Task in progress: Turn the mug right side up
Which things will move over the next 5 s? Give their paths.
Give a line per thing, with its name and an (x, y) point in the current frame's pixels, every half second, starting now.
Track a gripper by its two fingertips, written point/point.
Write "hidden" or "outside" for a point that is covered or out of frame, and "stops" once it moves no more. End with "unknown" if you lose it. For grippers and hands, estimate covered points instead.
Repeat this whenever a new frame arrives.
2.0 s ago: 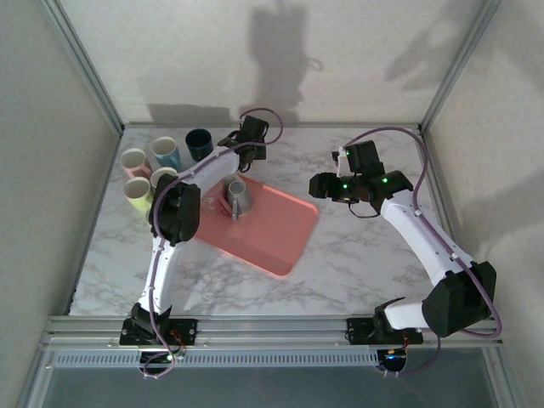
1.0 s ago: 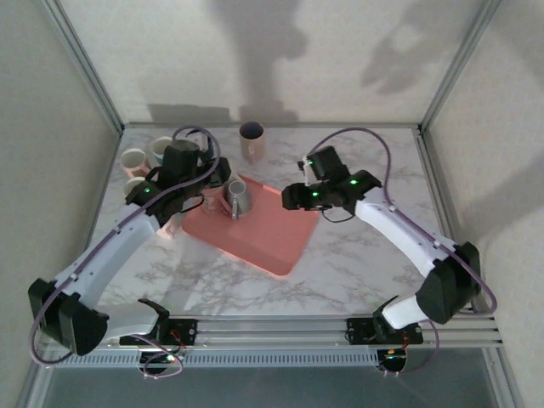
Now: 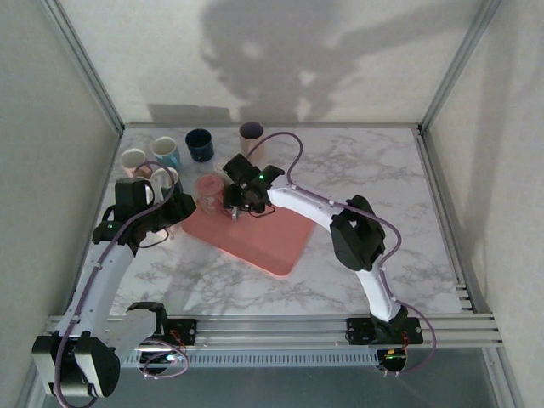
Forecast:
small gray mug: (239, 197) (239, 197) (239, 197) (257, 180) (275, 162) (287, 141) (284, 133) (285, 133) (290, 130) (288, 132) (283, 138)
robot's left gripper: (183, 208)/(193, 202) (182, 208)/(193, 202) (182, 208)/(193, 202) (186, 201)/(195, 194) (211, 193)/(213, 186) (260, 181)/(258, 172) (276, 166)/(271, 158) (282, 155)/(280, 153) (286, 154)/(285, 153) (286, 133)/(288, 133) (279, 154)/(282, 153)
robot's right gripper: (230, 204)/(249, 206) (240, 205)/(252, 206) (243, 204)/(251, 203) (250, 205)/(252, 205) (266, 183)/(268, 183) (287, 157)/(288, 157) (284, 151)/(285, 151) (285, 152)/(285, 153) (289, 152)/(296, 158) (319, 172)/(337, 177) (326, 184)/(344, 189)

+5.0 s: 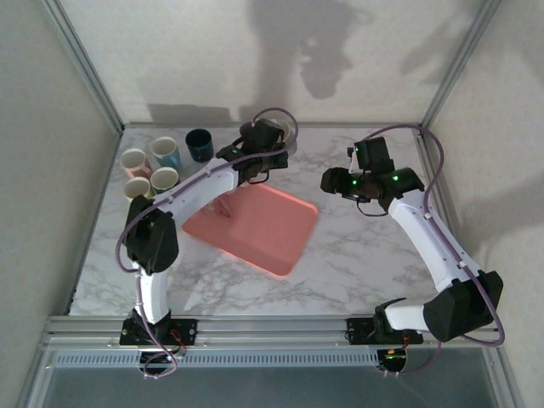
small gray mug: (283, 138) hidden hidden (283, 159) stops
pink patterned mug: (212, 195) (212, 195) (212, 195) (212, 195) (212, 195) (212, 195) (212, 195) (211, 195) (210, 195) (227, 193) (257, 171)
robot's left gripper: (279, 154)/(282, 154) (280, 163)/(282, 162) (278, 171)/(281, 171) (270, 167)/(285, 167) (240, 166)/(255, 163) (175, 198)/(187, 190) (169, 212)/(180, 203) (167, 211)/(176, 202) (167, 211)/(177, 202) (171, 200)/(178, 191) (189, 190)/(193, 181)
robot's right gripper: (326, 184)/(344, 189) (325, 186)/(342, 191) (324, 189)/(342, 195) (324, 190)/(343, 195) (308, 194)/(325, 194) (243, 218)/(256, 209) (225, 216)/(236, 205) (219, 205)/(227, 197) (222, 203)/(225, 200) (235, 210)/(237, 208) (264, 183)/(267, 183)

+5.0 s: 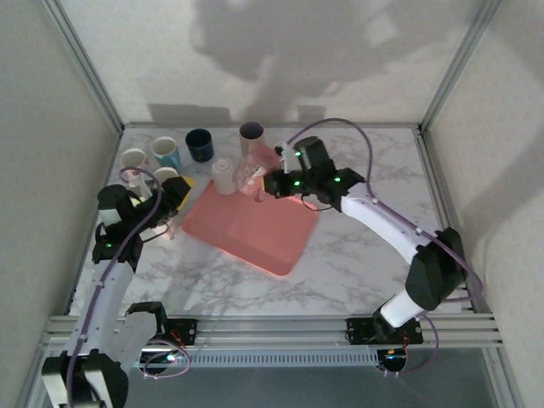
pink patterned mug: (257, 171) (278, 147) (293, 132) (294, 130) (294, 132) (296, 133) (297, 135) (304, 147) (311, 158) stops
robot's left gripper: (188, 190)/(192, 181) (241, 184)/(241, 175) (272, 170)/(270, 161) (287, 162)/(284, 154) (290, 156)/(288, 153) (296, 155)/(296, 152) (291, 154)/(294, 152) (295, 153)/(300, 154) (302, 175)/(307, 177) (305, 175)/(310, 176) (303, 173)/(312, 176)
robot's right gripper: (263, 184)/(266, 184) (291, 161)/(293, 162) (296, 149)/(297, 150) (296, 150)/(297, 151) (299, 150)/(299, 151) (304, 154)/(310, 160) (326, 165)/(341, 170) (344, 177)/(363, 184) (350, 178)/(367, 188) stops

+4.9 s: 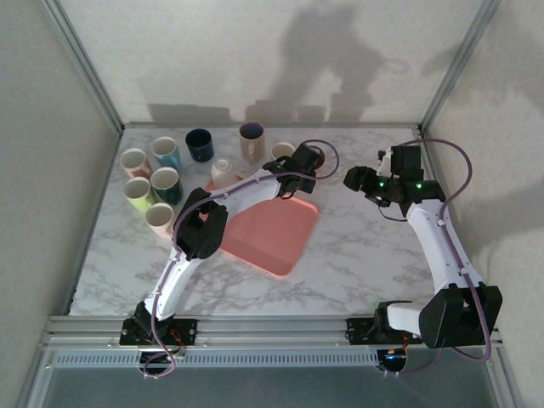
robot's left gripper: (303, 176)/(310, 178) (304, 166)/(315, 170) (277, 161)/(291, 161) (248, 174)/(260, 165) (244, 179)/(256, 166) (245, 179)/(255, 167) (239, 184)/(247, 174) (230, 193)/(236, 186) (225, 193)/(231, 188) (228, 191)/(236, 184) (229, 196)/(235, 191)
robot's right gripper: (348, 180)/(365, 190) (348, 181)/(365, 190) (343, 186)/(360, 191) (334, 187)/(352, 191) stops

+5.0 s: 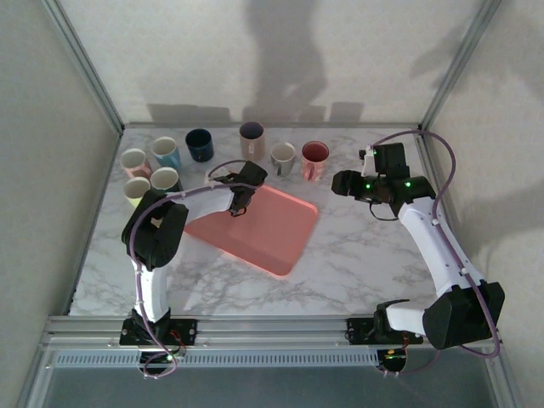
white mug with lettering: (220, 182) (220, 180) (222, 175) (230, 165) (249, 153) (260, 138) (267, 133) (272, 132) (275, 131) (276, 130) (281, 127)
robot's left gripper: (229, 196)/(236, 190) (230, 194)/(233, 192) (234, 186)/(237, 184) (238, 178)/(241, 176) (258, 169)/(261, 167) (268, 153)/(270, 152) (275, 151)/(275, 150) (282, 155)/(282, 154) (283, 152)/(284, 151) (285, 157)/(288, 156) (279, 166)/(285, 167)
robot's right gripper: (336, 185)/(354, 189) (336, 185)/(355, 189) (332, 188)/(350, 193) (321, 189)/(335, 196) (312, 178)/(318, 188) (304, 168)/(305, 179) (294, 162)/(292, 171) (287, 156)/(284, 164) (287, 152)/(285, 155) (289, 152)/(288, 154) (293, 148)/(293, 150)

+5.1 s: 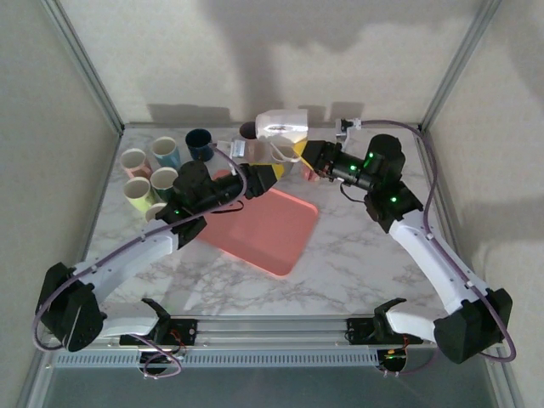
white mug with lettering: (282, 127) (322, 142) (339, 157) (344, 165) (342, 171) (342, 175) stops
robot's left gripper: (275, 166)/(282, 168) (245, 169)/(257, 174) (227, 172)/(245, 176) (222, 177)/(241, 181) (218, 178)/(238, 182) (218, 181)/(238, 184) (217, 180)/(237, 184) (211, 176)/(232, 178) (190, 171)/(220, 171) (168, 166)/(201, 161) (149, 163)/(183, 156)
robot's right gripper: (296, 148)/(296, 150) (329, 160)/(332, 161) (348, 177)/(353, 177) (347, 179)/(351, 179) (344, 180)/(347, 179) (343, 184)/(347, 184) (339, 188)/(351, 186) (338, 175)/(359, 174) (333, 172)/(365, 171) (349, 159)/(381, 162) (366, 154)/(397, 159)

